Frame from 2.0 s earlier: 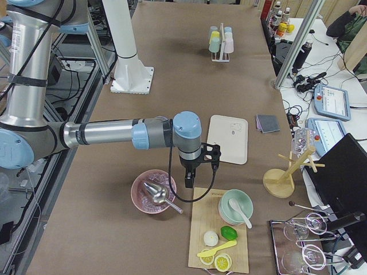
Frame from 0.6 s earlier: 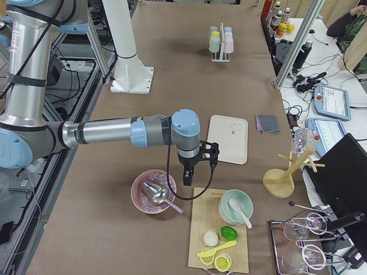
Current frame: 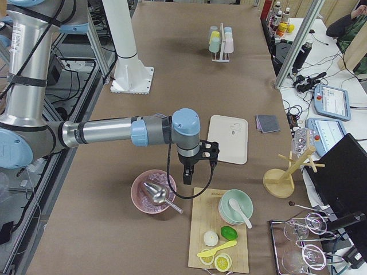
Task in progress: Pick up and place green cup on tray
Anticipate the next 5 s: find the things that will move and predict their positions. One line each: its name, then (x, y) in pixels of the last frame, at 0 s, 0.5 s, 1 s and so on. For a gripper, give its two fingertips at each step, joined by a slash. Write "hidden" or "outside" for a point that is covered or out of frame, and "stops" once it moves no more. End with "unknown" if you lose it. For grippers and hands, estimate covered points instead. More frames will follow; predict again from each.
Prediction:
robot's left gripper: outside outside outside/(210, 1) (213, 1)/(210, 7) (213, 6)/(207, 12) (217, 6)/(208, 12) (216, 11)/(205, 17) (213, 17)/(201, 22) (209, 28)/(197, 31) (209, 34)/(198, 34) (213, 38)/(202, 35)
robot's right gripper: (193, 163)/(190, 182) (193, 161)/(190, 180) (201, 154)/(200, 173) (216, 151)/(215, 169) (218, 146)/(216, 163) (221, 151)/(218, 168) (219, 148)/(217, 163) (217, 151)/(216, 166) (219, 153)/(219, 168) (222, 155)/(222, 167) (222, 156)/(222, 165)

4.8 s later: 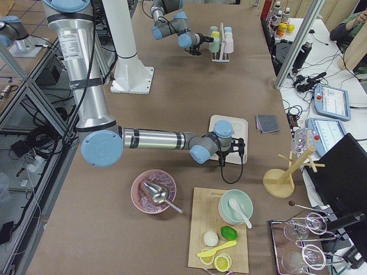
cream tray: (227, 139) (227, 139) (227, 139) (227, 139) (228, 133) (230, 126) (231, 119) (226, 110) (221, 101) (218, 93) (217, 89)
robot's left gripper: (212, 36)/(201, 34) (212, 42)/(202, 38) (213, 45)/(204, 40) (214, 47)/(205, 42) (214, 46)/(206, 42) (215, 43)/(206, 39) (216, 43)/(207, 38) (217, 43)/(208, 39) (218, 44)/(209, 40) (218, 42)/(209, 39) (219, 40)/(211, 37)
robot's right gripper: (222, 156)/(222, 166) (222, 157)/(222, 164) (223, 158)/(223, 164) (223, 159)/(223, 165) (224, 161)/(224, 162) (227, 152)/(227, 153) (230, 137)/(230, 138) (227, 121)/(227, 122) (219, 112)/(219, 113) (218, 110)/(218, 111) (217, 104)/(217, 104)

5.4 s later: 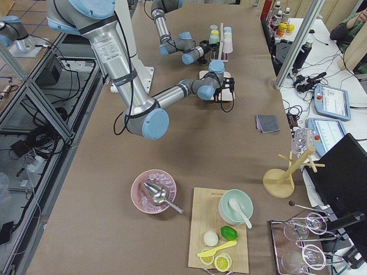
green cup: (213, 41) (213, 35) (212, 30) (210, 30) (211, 37) (214, 48) (218, 58) (219, 65) (216, 69) (215, 71) (215, 73)
robot's left gripper: (219, 40)/(212, 37) (218, 34)/(211, 31) (217, 28)/(210, 25) (214, 26)/(206, 24) (211, 34)/(204, 39) (214, 45)/(209, 54) (220, 61)/(217, 69) (223, 62)/(221, 70) (219, 67)/(218, 74) (218, 71)/(217, 77) (218, 70)/(219, 76)
robot's right gripper: (216, 100)/(216, 101) (214, 98)/(214, 98) (213, 97)/(213, 99) (217, 95)/(217, 104) (225, 97)/(224, 109) (222, 102)/(222, 114) (215, 115)/(217, 128) (214, 123)/(218, 136) (213, 142)/(211, 160) (207, 162)/(202, 182) (207, 167)/(203, 186)

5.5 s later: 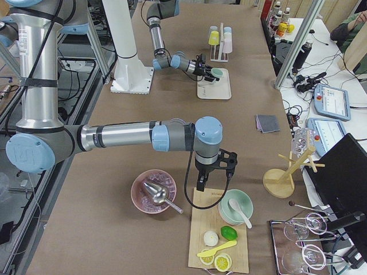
robot's left gripper: (219, 72)/(219, 78) (219, 73)/(220, 79) (219, 73)/(219, 79) (218, 72)/(218, 80) (217, 66)/(218, 74) (217, 63)/(216, 70) (229, 52)/(225, 61) (243, 36)/(239, 45) (243, 11)/(240, 19) outside/(227, 3) outside/(212, 1)

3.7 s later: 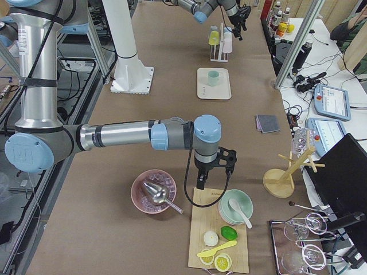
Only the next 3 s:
robot's left gripper: (245, 28)/(241, 37) (239, 2)/(237, 11) outside/(221, 2) outside outside outside outside

